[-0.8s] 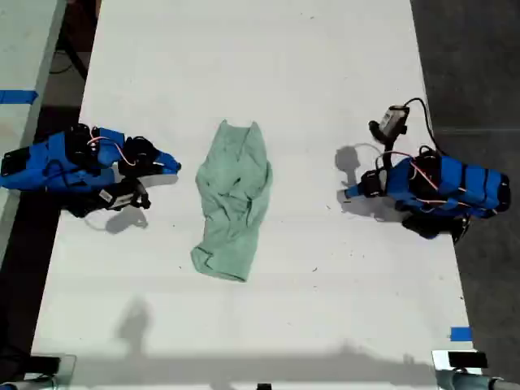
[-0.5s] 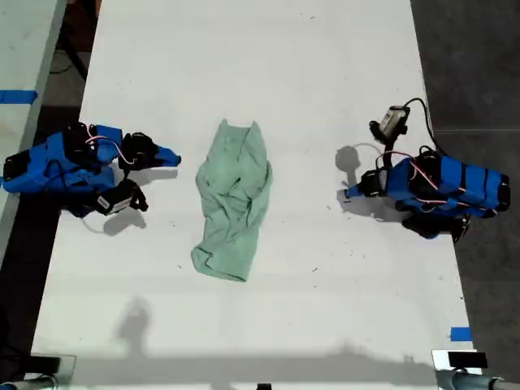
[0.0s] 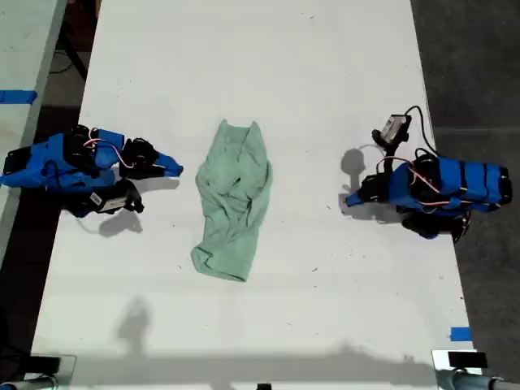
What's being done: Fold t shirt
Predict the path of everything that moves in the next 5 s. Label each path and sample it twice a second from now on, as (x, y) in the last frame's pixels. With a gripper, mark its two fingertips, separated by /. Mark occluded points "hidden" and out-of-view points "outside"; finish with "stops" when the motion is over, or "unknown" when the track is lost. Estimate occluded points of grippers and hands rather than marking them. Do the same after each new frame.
green t-shirt: (233, 202) (233, 202) (230, 210) (227, 218) (225, 227) (225, 238) (231, 247) (236, 255) (237, 257) (233, 248) (229, 239)
robot's left gripper: (182, 173)/(182, 173) (189, 188)/(196, 185) (203, 243)/(222, 244) (220, 267)/(232, 268) (212, 284)/(212, 284) (222, 293)/(223, 293) (229, 296)/(230, 297) (236, 301)/(237, 301) (237, 311)/(238, 311) (217, 242)/(218, 242) (220, 195)/(238, 196)
robot's right gripper: (353, 203)/(352, 202) (321, 215)/(317, 216) (270, 257)/(251, 267) (256, 268)/(238, 277) (259, 277)/(258, 278) (249, 297)/(229, 311) (261, 289)/(245, 296) (276, 292)/(274, 294) (261, 328)/(260, 329) (248, 251)/(247, 252) (277, 193)/(257, 201)

